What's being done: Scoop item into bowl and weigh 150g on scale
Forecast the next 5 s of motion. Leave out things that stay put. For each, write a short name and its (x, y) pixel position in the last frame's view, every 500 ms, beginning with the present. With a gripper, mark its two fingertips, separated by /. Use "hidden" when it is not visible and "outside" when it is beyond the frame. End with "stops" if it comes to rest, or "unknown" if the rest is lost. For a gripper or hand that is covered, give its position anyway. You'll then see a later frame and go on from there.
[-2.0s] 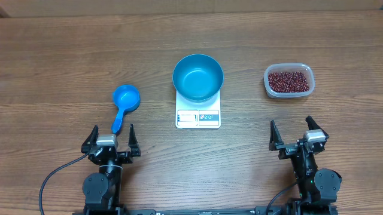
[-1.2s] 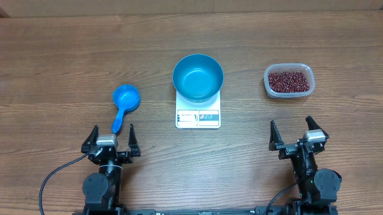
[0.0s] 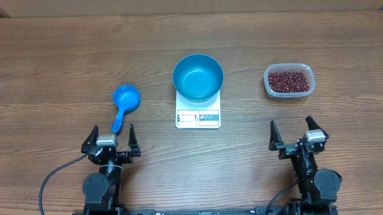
robot's left gripper: (99, 127)/(131, 125) (99, 127)/(131, 125) (99, 127)/(131, 125) (99, 127)/(131, 125) (99, 127)/(131, 125) (99, 127)/(131, 125) (99, 127)/(131, 125) (99, 127)/(131, 126) (90, 127)/(126, 127) (82, 110)/(121, 112) (90, 96)/(126, 105)

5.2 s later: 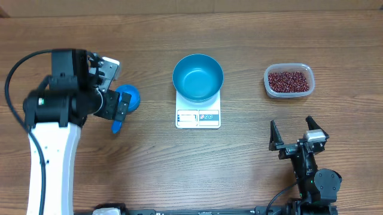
robot's left gripper: (94, 94)/(127, 104) (96, 103)/(125, 111) (95, 97)/(125, 105) (96, 99)/(123, 105) (99, 96)/(125, 102) (99, 91)/(124, 97) (99, 90)/(125, 96) (102, 94)/(127, 100) stops

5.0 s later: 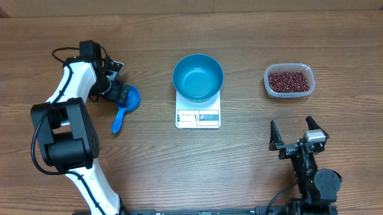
blue measuring scoop: (125, 104) (125, 104) (125, 104) (125, 104) (123, 103) (119, 102) (119, 102) (120, 103) (121, 104) (120, 100) (121, 79)
robot's left gripper: (103, 93)/(127, 99) (104, 94)/(126, 99) (103, 93)/(127, 99) (104, 95)/(128, 101) (107, 95)/(125, 100) (112, 96)/(121, 99) (114, 97)/(118, 98) (116, 98)/(117, 98) (118, 99)/(118, 99) (115, 94)/(115, 94) (114, 72)/(114, 72)

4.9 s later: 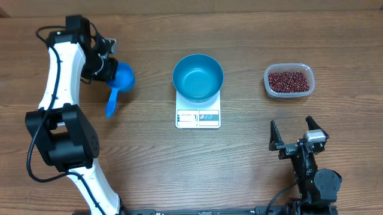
blue measuring scoop: (119, 84) (127, 62) (150, 58) (172, 65) (191, 71) (207, 77) (217, 82) (218, 82) (219, 80) (220, 79) (224, 79)
robot's left gripper: (114, 77)/(114, 77) (123, 60)/(123, 60) (148, 66)/(148, 66) (173, 69)/(173, 69) (177, 80)/(177, 80) (190, 83)/(190, 83) (199, 88)/(199, 88) (200, 87)/(200, 87) (200, 87)/(200, 86) (200, 87)/(200, 87) (203, 89)/(203, 88)
robot's right gripper: (274, 122)/(307, 117) (274, 122)/(307, 117) (274, 122)/(307, 117) (274, 122)/(307, 117) (274, 122)/(307, 117) (274, 122)/(307, 117) (274, 122)/(307, 117) (275, 120)/(308, 117) (289, 113)/(322, 112) (261, 92)/(280, 95) (248, 84)/(256, 93)

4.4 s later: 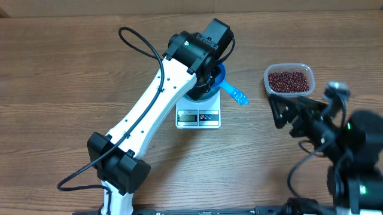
blue measuring scoop: (219, 79) (223, 79) (227, 79) (231, 79) (239, 82) (243, 84) stops
robot's left gripper: (200, 87)/(200, 87) (202, 88)/(202, 88) (209, 89)/(209, 88) (216, 90)/(216, 90) (222, 94)/(222, 94) (225, 97)/(225, 96) stops
robot's right gripper: (269, 95)/(291, 97) (249, 85)/(258, 95) (248, 85)/(253, 94) (248, 86)/(252, 94) (249, 88)/(252, 93) stops

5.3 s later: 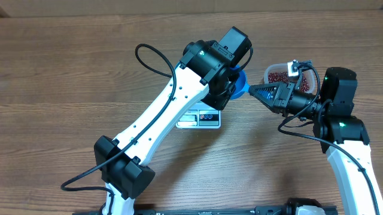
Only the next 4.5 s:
blue measuring scoop: (242, 85) (242, 85) (242, 86) (242, 86) (242, 86) (244, 85) (247, 84) (250, 81) (272, 82) (312, 87)
robot's left gripper: (224, 97)/(225, 97) (224, 98)/(224, 97) (224, 98)/(224, 98) (224, 98)/(224, 98) (215, 112)/(233, 84) (214, 104)/(232, 75) (222, 100)/(244, 72) (202, 89)/(229, 62) (179, 80)/(215, 75) (169, 78)/(205, 86)
robot's right gripper: (250, 90)/(251, 90) (250, 89)/(251, 91) (250, 90)/(251, 90) (251, 90)/(251, 90) (251, 90)/(251, 90) (251, 89)/(251, 89) (255, 87)/(255, 87) (259, 85)/(259, 85) (274, 89)/(275, 89) (318, 88)/(318, 88)

